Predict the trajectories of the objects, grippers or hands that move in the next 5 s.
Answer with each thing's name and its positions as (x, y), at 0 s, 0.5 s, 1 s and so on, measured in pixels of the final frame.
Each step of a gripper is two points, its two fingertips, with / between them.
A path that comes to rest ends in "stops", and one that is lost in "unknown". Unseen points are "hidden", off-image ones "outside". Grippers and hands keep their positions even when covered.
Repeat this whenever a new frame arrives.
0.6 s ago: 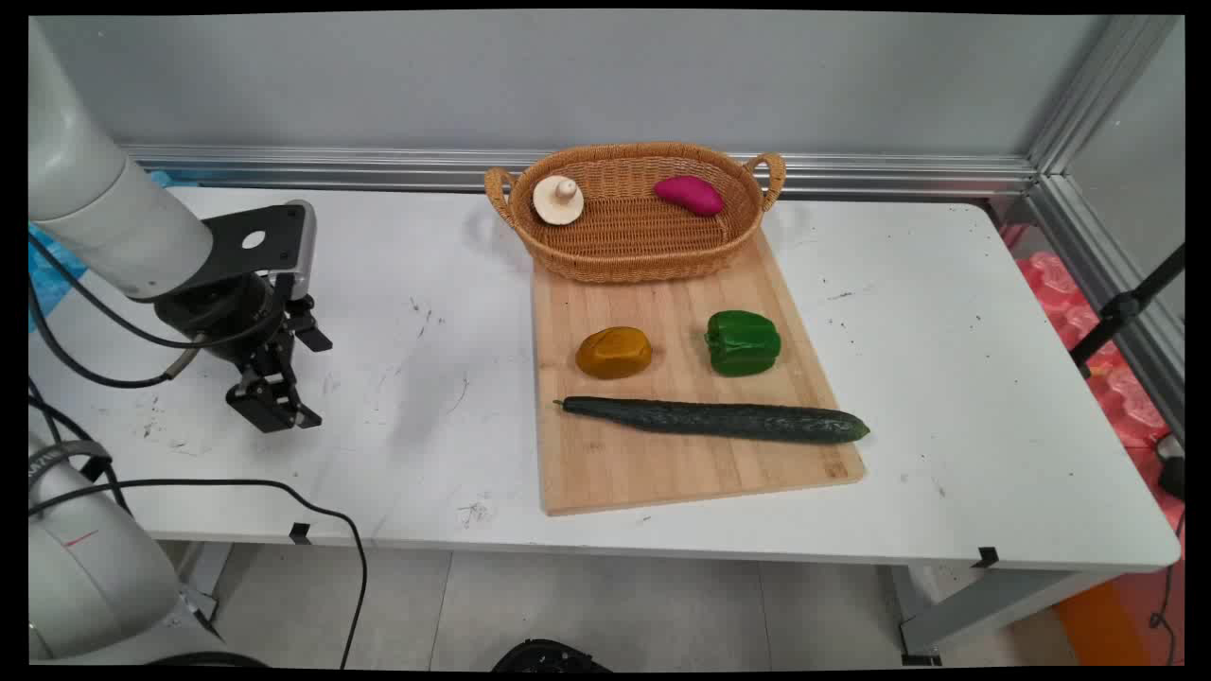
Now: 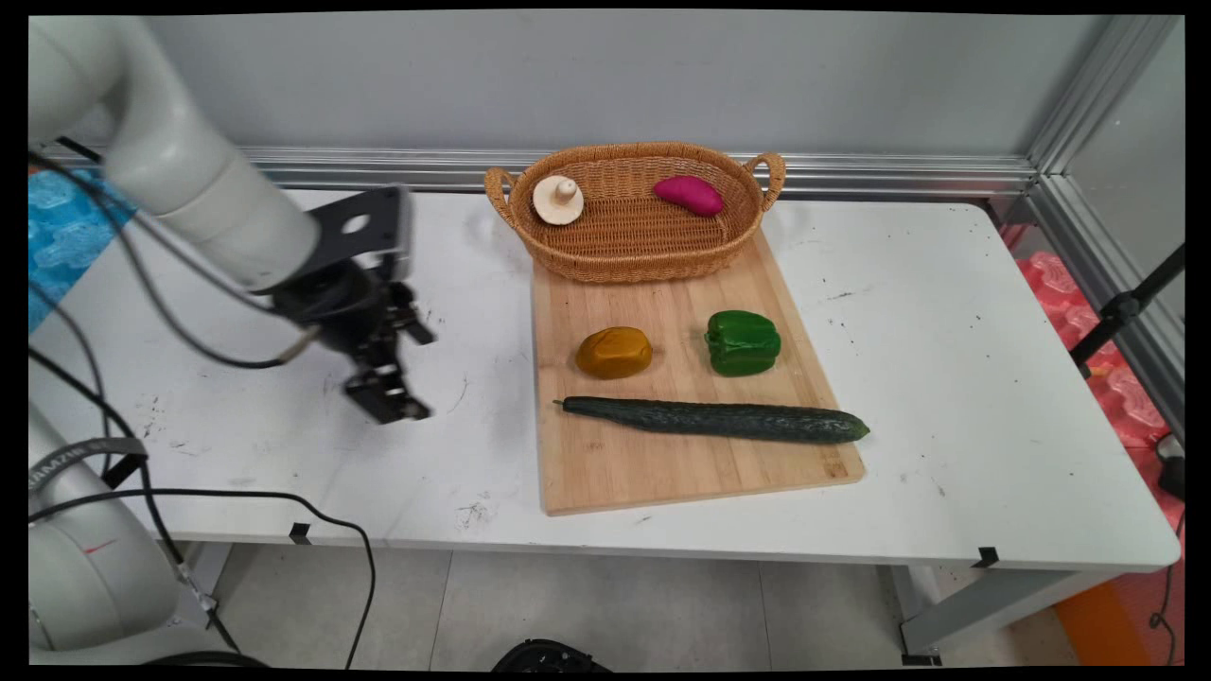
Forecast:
dark green cucumber: (717, 420) (717, 420) (717, 420) (717, 419) (724, 407) (745, 366) (754, 279) (719, 214) (684, 185) (676, 197) (677, 214)
robot gripper: (424, 412)/(430, 339) (548, 415)/(553, 342) (661, 421)/(666, 348) (704, 439)/(702, 373) (718, 426)/(713, 390) (737, 385)/(731, 352) (745, 296)/(737, 265) (710, 232)/(704, 203) (678, 202)/(673, 176) (670, 212)/(667, 181) (672, 225)/(668, 185)

